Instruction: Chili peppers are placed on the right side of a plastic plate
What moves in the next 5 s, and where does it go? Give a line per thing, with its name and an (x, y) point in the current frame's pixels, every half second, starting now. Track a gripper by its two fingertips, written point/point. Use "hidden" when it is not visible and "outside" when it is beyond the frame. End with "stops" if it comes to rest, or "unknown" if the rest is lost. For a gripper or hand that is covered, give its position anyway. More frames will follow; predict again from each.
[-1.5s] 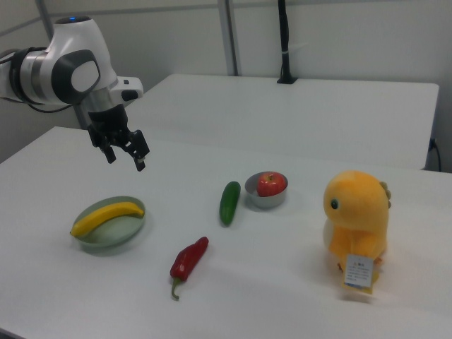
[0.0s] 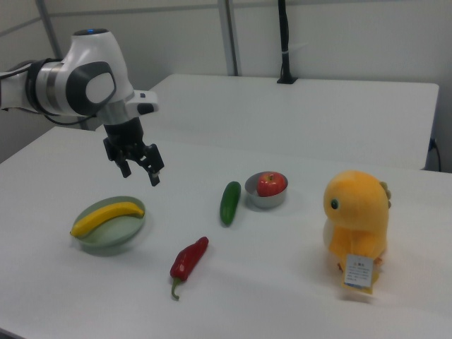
red chili pepper: (188, 262) (188, 262) (188, 262) (188, 262) (187, 260) (187, 259) (177, 248) (161, 232) (153, 225) (154, 229) (155, 232)
gripper: (154, 184)/(127, 177) (187, 215)/(161, 207) (197, 240)/(170, 234) (201, 249)/(174, 243) (200, 258)/(178, 253) (197, 256)/(189, 254) (186, 230)/(177, 228) (166, 222)/(158, 220) (161, 218)/(153, 216) (166, 218)/(142, 212) (165, 199)/(140, 194)

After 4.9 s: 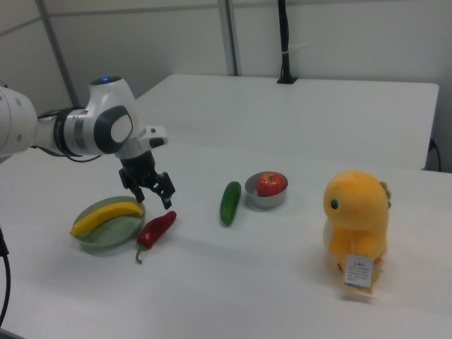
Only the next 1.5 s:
gripper: (166, 208)/(142, 203) (159, 181)/(134, 174) (162, 169)/(138, 157) (156, 172)/(132, 161)

